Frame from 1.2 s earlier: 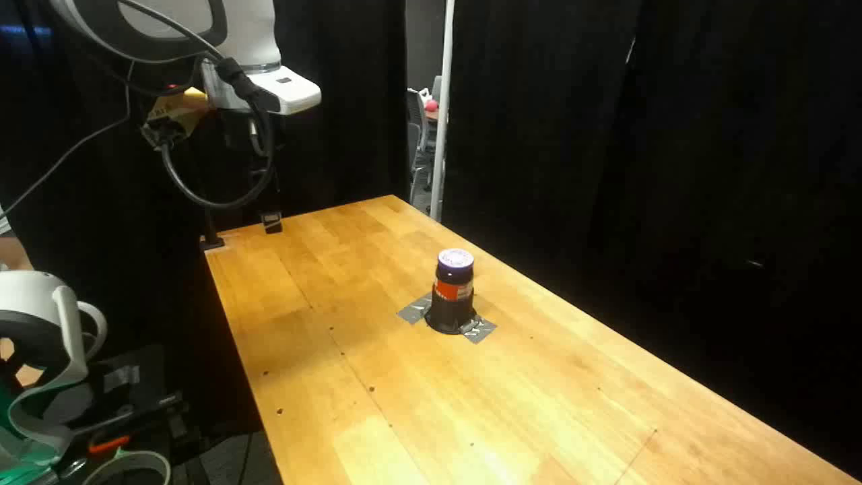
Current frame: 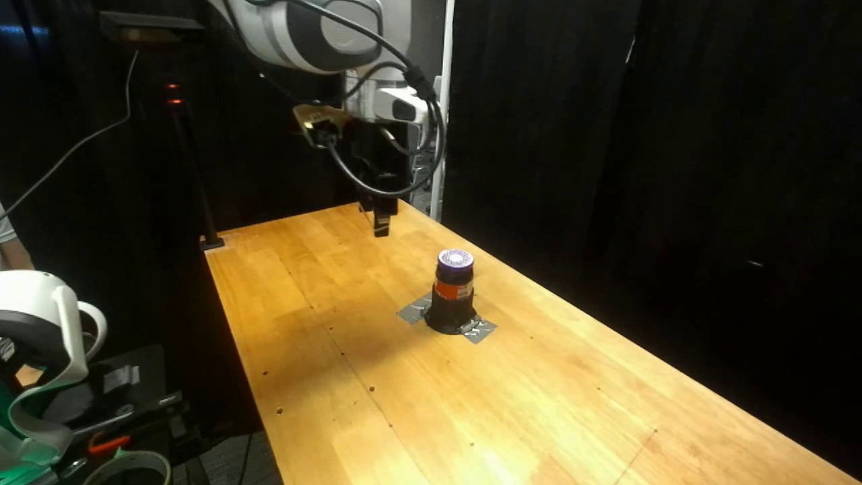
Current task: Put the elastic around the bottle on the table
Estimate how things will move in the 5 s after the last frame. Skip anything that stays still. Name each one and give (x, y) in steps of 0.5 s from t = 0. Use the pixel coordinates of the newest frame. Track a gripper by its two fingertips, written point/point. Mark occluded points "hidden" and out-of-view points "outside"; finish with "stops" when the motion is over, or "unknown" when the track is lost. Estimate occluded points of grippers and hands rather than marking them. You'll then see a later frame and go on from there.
thin elastic band: (373, 222) (431, 236) (458, 250) (466, 260) (465, 264) (465, 268) (469, 271) (449, 272) (431, 274) (437, 280) (444, 282)
gripper: (380, 234)/(365, 211) (447, 251)/(427, 227) (476, 266)/(455, 241) (473, 277)/(452, 252) (468, 285)/(447, 258) (474, 283)/(454, 255) (483, 286)/(464, 257) (454, 291)/(435, 261) (438, 297)/(417, 265) (429, 298)/(418, 281) (415, 296)/(414, 294)

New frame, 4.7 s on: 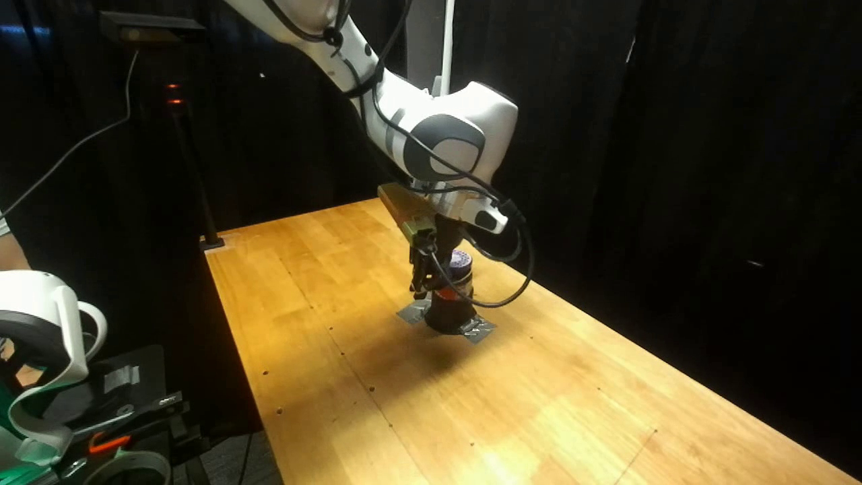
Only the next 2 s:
gripper: (419, 299)/(414, 290) (420, 287)/(419, 286) (421, 279)/(420, 276) (424, 261)/(423, 259) (426, 261)/(423, 250)

